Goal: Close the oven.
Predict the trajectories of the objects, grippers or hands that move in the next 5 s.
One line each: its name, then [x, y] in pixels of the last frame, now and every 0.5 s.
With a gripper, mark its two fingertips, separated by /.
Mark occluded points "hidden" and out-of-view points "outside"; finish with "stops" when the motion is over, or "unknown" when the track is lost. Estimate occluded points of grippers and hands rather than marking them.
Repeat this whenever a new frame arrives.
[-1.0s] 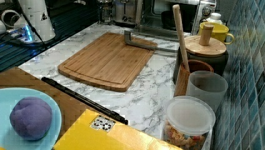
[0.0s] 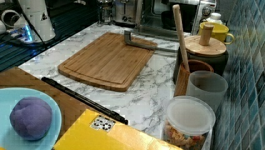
glass toaster oven door: [159, 38] [159, 38] [159, 38] [159, 38] [159, 38] [159, 36] [159, 35] [160, 31] [163, 24] [165, 18] [166, 14]
robot gripper: outside outside [138, 28]/[152, 30] [139, 34]/[152, 38] [140, 41]/[152, 46] [139, 39]/[151, 44] [139, 38]/[151, 43] outside outside outside outside

